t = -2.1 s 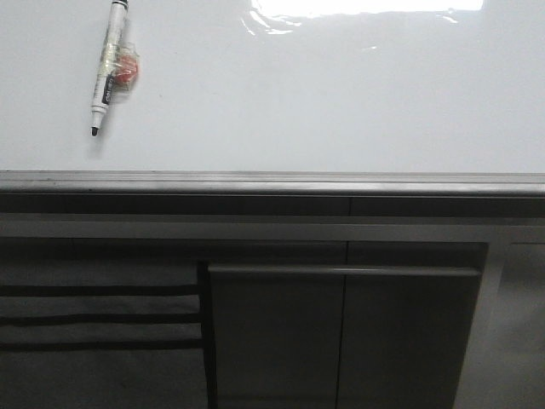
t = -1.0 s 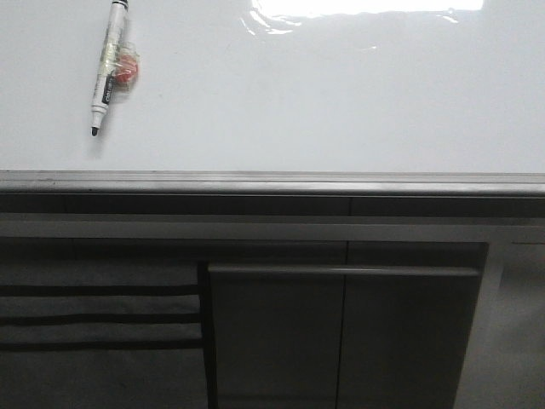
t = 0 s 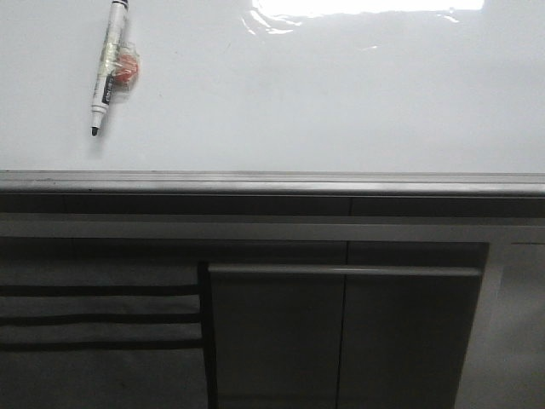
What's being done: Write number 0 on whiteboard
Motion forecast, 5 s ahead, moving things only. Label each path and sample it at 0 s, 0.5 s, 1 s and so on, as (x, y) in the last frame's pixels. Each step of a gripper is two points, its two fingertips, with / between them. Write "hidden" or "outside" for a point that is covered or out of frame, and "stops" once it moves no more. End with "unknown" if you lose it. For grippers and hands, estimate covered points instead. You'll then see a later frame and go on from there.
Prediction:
white marker with taped red magnet: (110, 65) (110, 65) (110, 65) (110, 65) (95, 67) (144, 98) (202, 87) (233, 38) (243, 25) (291, 5) hidden
robot's left gripper: outside outside (57, 60)/(98, 63) (87, 79)/(125, 83) (95, 96)/(107, 97) (90, 119)/(95, 125) (190, 88)/(190, 96) (187, 74)/(187, 81) (190, 71)/(189, 79) outside outside
robot's right gripper: outside outside outside outside outside outside (419, 9)/(414, 8) outside outside outside outside

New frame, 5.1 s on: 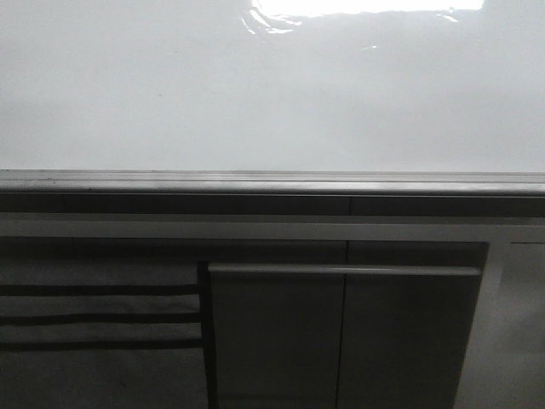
white marker with taped red magnet: hidden (380, 32) (380, 65) (364, 71) (337, 57) (310, 44) (299, 38) (291, 33) (181, 17) (115, 42) (101, 56)
robot's left gripper: outside outside outside outside outside (214, 82)/(230, 110) (255, 90)/(270, 108) (261, 98)/(266, 105) (164, 53)/(170, 56) (98, 84)/(108, 84) (82, 73)/(112, 74)
robot's right gripper: outside (396, 12)/(405, 15) (375, 102)/(383, 105) (346, 34)/(354, 36) (389, 31)/(389, 29) (338, 15)/(333, 6) (332, 7)/outside (332, 7)/outside outside outside outside

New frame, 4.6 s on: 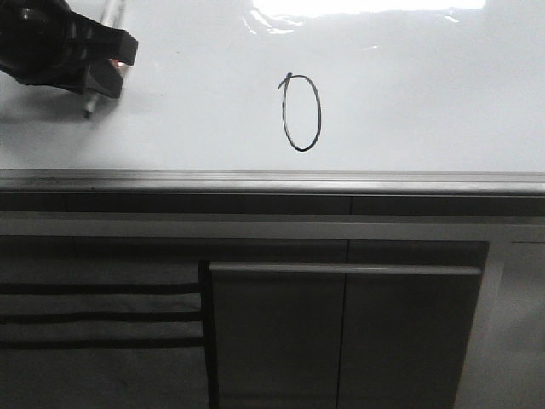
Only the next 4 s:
white marker with taped red magnet: (107, 49) (100, 57) stops
robot's left gripper: (96, 83)/(115, 84) (66, 55)/(96, 56) outside stops

